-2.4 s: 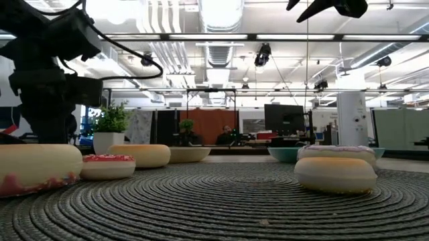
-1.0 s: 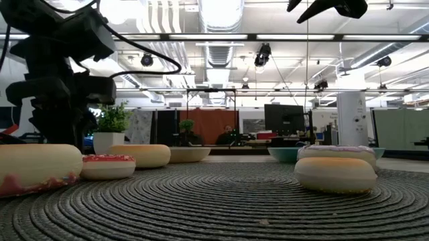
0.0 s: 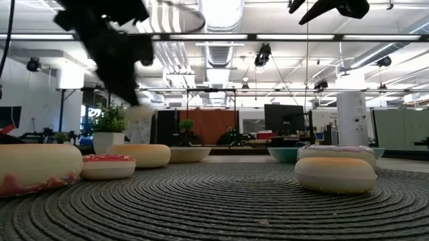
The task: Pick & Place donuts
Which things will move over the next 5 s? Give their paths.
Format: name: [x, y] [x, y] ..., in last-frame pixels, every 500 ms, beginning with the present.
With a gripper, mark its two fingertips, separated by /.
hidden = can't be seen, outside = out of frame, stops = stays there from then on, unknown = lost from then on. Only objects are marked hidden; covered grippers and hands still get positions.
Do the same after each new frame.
small white donut: [139, 113] [241, 117] [299, 138] [296, 147] [294, 144] [291, 150] stops
robot's left gripper: [141, 110]/[141, 110] [248, 109]/[248, 109] [295, 135]/[295, 135] [289, 147]/[289, 147] [289, 142]/[289, 142] [285, 149]/[285, 149] [283, 148]/[287, 148] [267, 120]/[272, 118] [207, 109]/[209, 105] [150, 109]/[150, 103] [134, 116]/[132, 111]
robot's right gripper: [291, 15]/[299, 24] [304, 4]/[312, 13] outside/[318, 7] outside/[318, 7] outside/[318, 7] outside/[318, 8] outside/[319, 9] [314, 2]/[321, 10] [323, 31]/[329, 41] [371, 54]/[350, 69] [354, 112]/[328, 121]

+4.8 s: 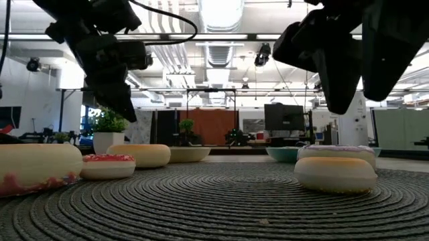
small yellow-frosted donut: [335, 175] [337, 175] [338, 174] [334, 166] [296, 83] [270, 14] [260, 1] [256, 1] [259, 2] [257, 12] [263, 41]
robot's left gripper: [134, 118]/[134, 113] [133, 116]/[131, 110] [134, 115]/[132, 110] [134, 115]/[132, 110] [140, 111]/[138, 105] [197, 33]/[197, 28] [233, 35]/[238, 35] [250, 10]/[255, 7] [252, 7]/[257, 4] [253, 2]/outside [253, 11]/[254, 10]
robot's right gripper: [371, 99]/[341, 110] [366, 160]/[341, 161] [361, 174]/[343, 170] [348, 172]/[343, 171] [293, 57]/[293, 57] outside outside outside outside [257, 2]/[257, 2] outside

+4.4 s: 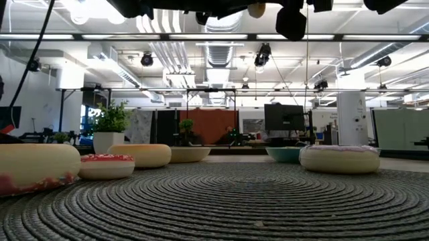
small yellow-frosted donut: [256, 6] [262, 35] [268, 64] [318, 112] [311, 136] [308, 143] [307, 146] stops
robot's left gripper: [252, 2]/outside [254, 9]/[254, 9] [259, 56]/[259, 56] [313, 111]/[313, 111] [305, 136]/[305, 136] [307, 142]/[307, 142] [307, 145]/[309, 149] [303, 130]/[307, 135] [258, 115]/[258, 111] [163, 102]/[165, 95] [100, 116]/[107, 108]
robot's right gripper: [257, 1]/[257, 1] outside/[257, 1] outside outside outside outside outside outside outside outside [294, 9]/[298, 23]

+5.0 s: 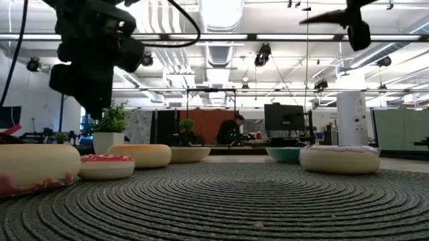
small red-frosted donut: [106, 167] [103, 167] [100, 167] [99, 167] [100, 167] [105, 167] [108, 168] [115, 166] [200, 112] [294, 115] [313, 124]
robot's left gripper: [100, 116]/[107, 108] [99, 145]/[112, 135] [95, 167]/[109, 162] [88, 154]/[100, 149] [91, 160]/[103, 156] [99, 164]/[109, 159] [98, 166]/[107, 161] [112, 160]/[112, 159] [196, 111]/[196, 111] [286, 112]/[286, 112] [315, 135]/[315, 135]
robot's right gripper: [294, 9]/[298, 23] [289, 25]/[294, 38] [294, 23]/[298, 36] [297, 26]/[301, 38] [297, 27]/[301, 39] [297, 27]/[301, 39] [298, 30]/[303, 42] [298, 30]/[303, 42] [309, 9]/[312, 21] outside outside

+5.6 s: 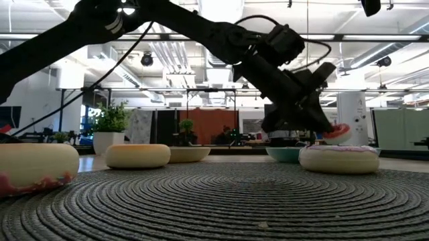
small red-frosted donut: [337, 134] [333, 143] [331, 148] [330, 148] stops
large purple-frosted donut: [339, 159] [339, 159] [339, 159] [339, 159] [339, 159] [339, 159] [339, 159] [339, 159] [338, 159] [329, 160] [292, 115]
large golden donut: [137, 157] [137, 157] [137, 157] [137, 157] [137, 157] [137, 157] [137, 157] [137, 157] [137, 157] [129, 157] [125, 157]
large pink-frosted donut: [31, 170] [31, 170] [31, 170] [31, 170] [31, 170] [31, 170] [31, 170] [31, 170] [31, 170] [21, 170] [16, 169]
robot's left gripper: [328, 132]/[328, 132] [326, 132]/[337, 125] [313, 123]/[325, 117] [313, 141]/[325, 138] [315, 147]/[328, 146] [307, 96]/[318, 92] [235, 90]/[242, 84] [168, 75]/[174, 63] [140, 76]/[143, 64] [136, 73]/[138, 61] [133, 76]/[135, 64]
robot's right gripper: outside outside outside outside outside/[319, 2] outside/[320, 4] [315, 17]/[317, 26] [342, 92]/[354, 102] [343, 137]/[368, 149] [334, 161]/[359, 170] [315, 130]/[316, 130]

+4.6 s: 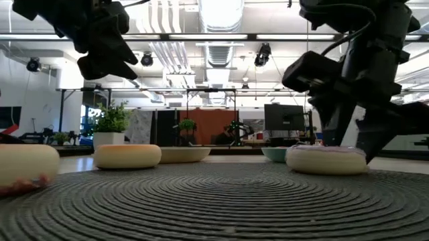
large purple-frosted donut: [326, 160] [284, 104] [229, 121] [175, 139] [188, 147] [186, 149] [186, 149] [186, 149] [186, 149] [186, 149] hidden
large golden donut: [127, 157] [125, 157] [125, 157] [125, 157] [125, 157] [125, 157] [125, 157] [128, 155] [145, 149] [163, 143] [188, 146]
large pink-frosted donut: [19, 169] [15, 169] [15, 169] [15, 169] [15, 169] [15, 169] [15, 169] [15, 169] [11, 168] [7, 168] [5, 167]
robot's left gripper: [135, 74]/[137, 62] [132, 74]/[134, 62] [124, 39]/[125, 23] [111, 49]/[112, 36] [110, 53]/[112, 40] [105, 69]/[107, 56] [72, 144]/[79, 133] [79, 163]/[84, 158] [103, 168]/[103, 167] [142, 137]/[142, 137] [149, 140]/[149, 140]
robot's right gripper: [330, 163]/[354, 172] [292, 111]/[294, 112] [193, 110]/[194, 111] [181, 139]/[186, 141] [188, 137]/[201, 139] [188, 101]/[198, 106] [161, 99]/[171, 113] [152, 126]/[159, 133] [147, 135]/[151, 139] [167, 157]/[171, 160] [218, 124]/[223, 127]

